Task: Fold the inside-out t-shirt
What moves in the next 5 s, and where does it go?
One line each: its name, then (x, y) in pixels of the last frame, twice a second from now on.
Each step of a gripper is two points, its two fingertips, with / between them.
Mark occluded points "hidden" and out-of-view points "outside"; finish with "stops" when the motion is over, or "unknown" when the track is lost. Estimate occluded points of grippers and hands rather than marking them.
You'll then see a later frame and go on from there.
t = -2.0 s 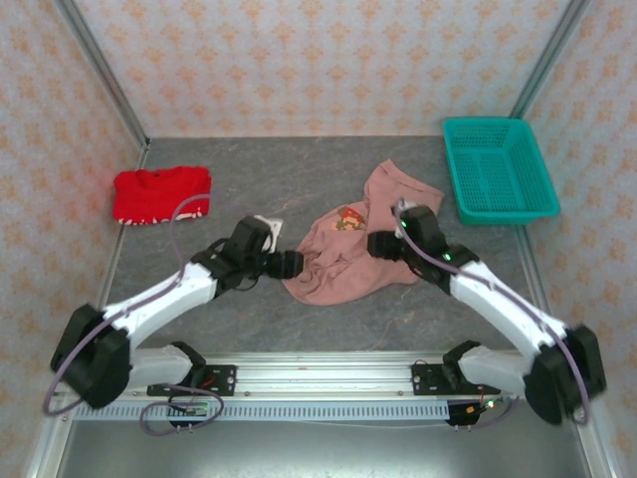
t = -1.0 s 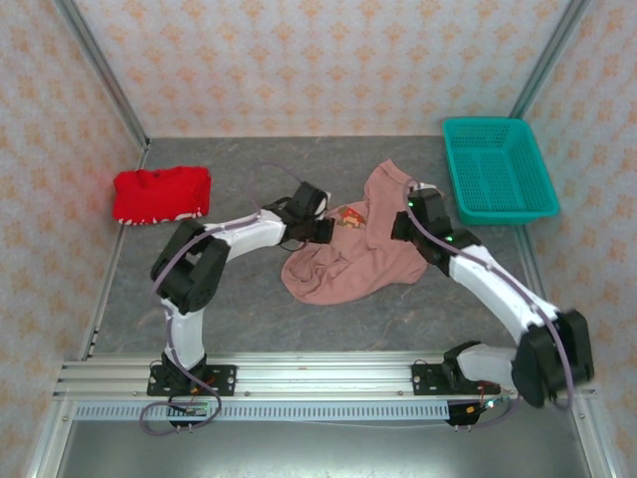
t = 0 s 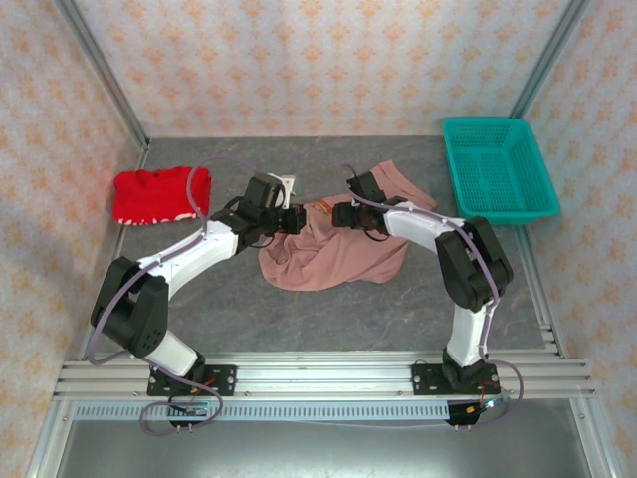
pink t-shirt: (347, 234) (340, 243) (333, 252) (327, 260) (327, 259) (328, 258) (330, 257) (331, 255) (330, 255) stops
robot's left gripper: (304, 216)/(304, 216) (286, 206)/(286, 206) (244, 197)/(244, 197) (267, 262)/(267, 262) (267, 248)/(267, 248) (261, 248)/(261, 248) (256, 229)/(274, 228) (318, 243)/(332, 247) (331, 228)/(331, 228) (322, 227)/(322, 227) (326, 235)/(326, 235)
robot's right gripper: (339, 216)/(358, 216) (370, 188)/(370, 188) (414, 207)/(420, 208) (360, 264)/(380, 260) (328, 282)/(340, 270) (340, 243)/(340, 243) (342, 209)/(342, 209) (346, 215)/(346, 215) (352, 244)/(370, 241) (368, 238)/(368, 238) (367, 247)/(377, 245)

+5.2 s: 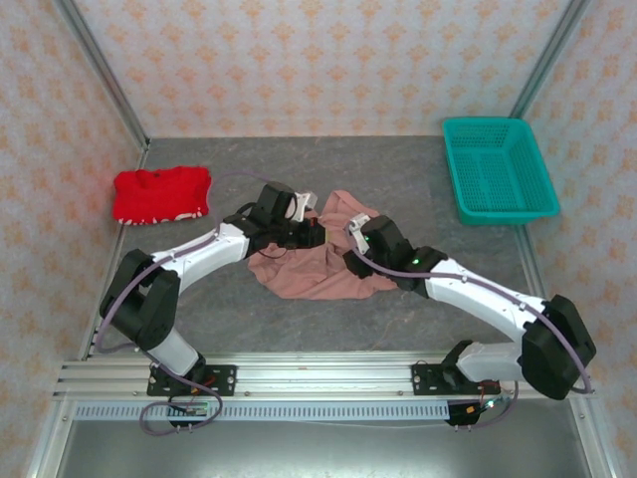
robot's left gripper: (327, 238)/(327, 238) (327, 240)/(327, 240) (322, 235)/(322, 235) (302, 234)/(315, 236) (327, 241)/(339, 245) (337, 229)/(337, 229) (324, 244)/(324, 244) (322, 249)/(322, 249) (296, 237)/(309, 235) (318, 245)/(332, 250) (335, 237)/(345, 242)
robot's right gripper: (349, 255)/(357, 250) (339, 248)/(351, 242) (353, 227)/(353, 227) (357, 228)/(357, 228) (362, 235)/(362, 235) (379, 229)/(379, 229) (376, 240)/(387, 242) (346, 256)/(359, 253) (358, 230)/(358, 230) (352, 226)/(352, 226) (355, 237)/(355, 237)

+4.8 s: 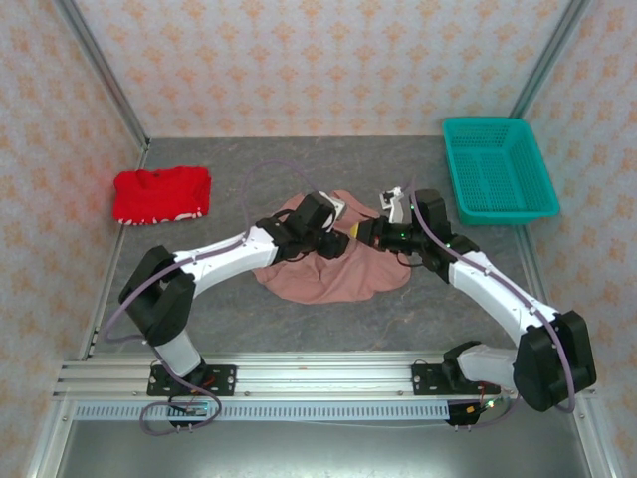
robot's left gripper: (326, 233)/(342, 241) (339, 268)/(343, 271) (326, 270)/(342, 280) (351, 273)/(352, 274) (341, 236)/(341, 236) (338, 241)/(338, 241) (336, 246)/(336, 246) (310, 239)/(323, 240) (316, 253)/(330, 260) (335, 258)/(336, 258) (340, 251)/(340, 251)
robot's right gripper: (352, 232)/(352, 232) (370, 231)/(370, 231) (375, 247)/(375, 247) (379, 248)/(379, 248) (372, 248)/(386, 247) (355, 264)/(372, 255) (355, 252)/(356, 252) (346, 232)/(346, 232) (344, 234)/(344, 234) (374, 237)/(384, 237) (351, 273)/(359, 268)

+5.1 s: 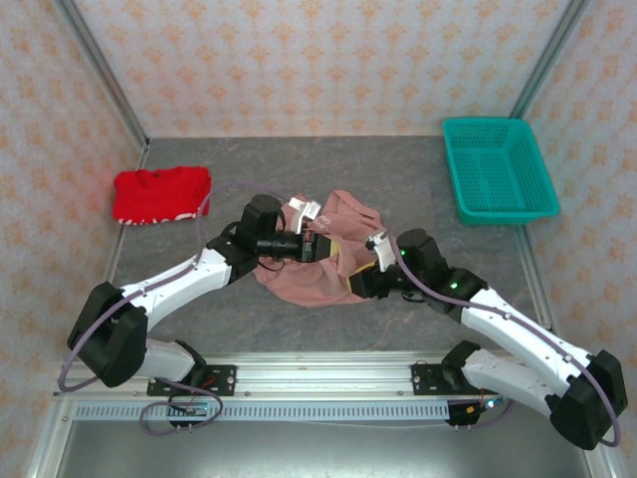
robot's left gripper: (338, 249)/(338, 249) (336, 252)/(336, 252) (311, 240)/(321, 240) (299, 255)/(311, 258) (321, 248)/(334, 254) (326, 251)/(327, 251) (326, 246)/(326, 246) (324, 248)/(324, 248) (323, 241)/(323, 241) (322, 241)/(322, 241) (312, 237)/(313, 238)
robot's right gripper: (348, 279)/(357, 273) (347, 270)/(350, 268) (342, 259)/(342, 259) (337, 247)/(337, 247) (342, 242)/(342, 242) (344, 244)/(344, 244) (360, 245)/(360, 245) (368, 232)/(368, 232) (354, 254)/(366, 248) (344, 248)/(356, 237) (337, 242)/(337, 242)

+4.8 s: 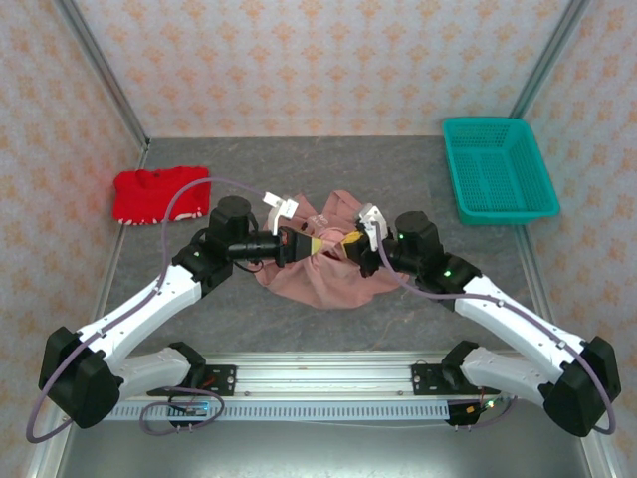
robot's left gripper: (320, 242)/(320, 242) (292, 232)/(304, 235) (306, 246)/(318, 253) (314, 252)/(328, 261) (319, 249)/(319, 249) (325, 247)/(325, 247) (325, 248)/(325, 248) (308, 251)/(313, 253) (294, 262)/(309, 263) (328, 253)/(347, 258) (340, 260)/(341, 261)
robot's right gripper: (342, 241)/(343, 241) (325, 235)/(325, 235) (331, 233)/(331, 233) (333, 234)/(333, 234) (356, 228)/(357, 228) (362, 243)/(373, 238) (332, 268)/(338, 262) (338, 271)/(338, 271) (345, 283)/(345, 283) (352, 284)/(352, 284) (354, 285)/(354, 285)

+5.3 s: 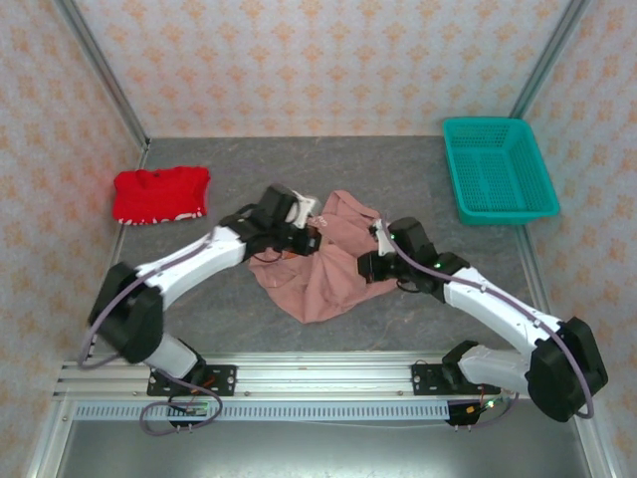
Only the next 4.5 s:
pink t-shirt: (321, 257) (322, 252) (321, 242) (319, 230) (317, 217) (292, 248) (289, 253) stops
robot's left gripper: (321, 243)/(321, 243) (290, 230)/(290, 230) (261, 222)/(261, 222) (223, 153)/(223, 153) (191, 156)/(191, 156) (198, 194)/(198, 194) (203, 195)/(203, 195) (161, 177)/(161, 177) (194, 210)/(194, 210) (203, 209)/(203, 209)
robot's right gripper: (358, 264)/(359, 264) (371, 229)/(385, 230) (381, 240)/(392, 241) (438, 157)/(438, 157) (398, 180)/(399, 180) (366, 245)/(381, 247) (341, 234)/(343, 235) (399, 189)/(399, 189) (384, 231)/(386, 231) (363, 235)/(375, 236)

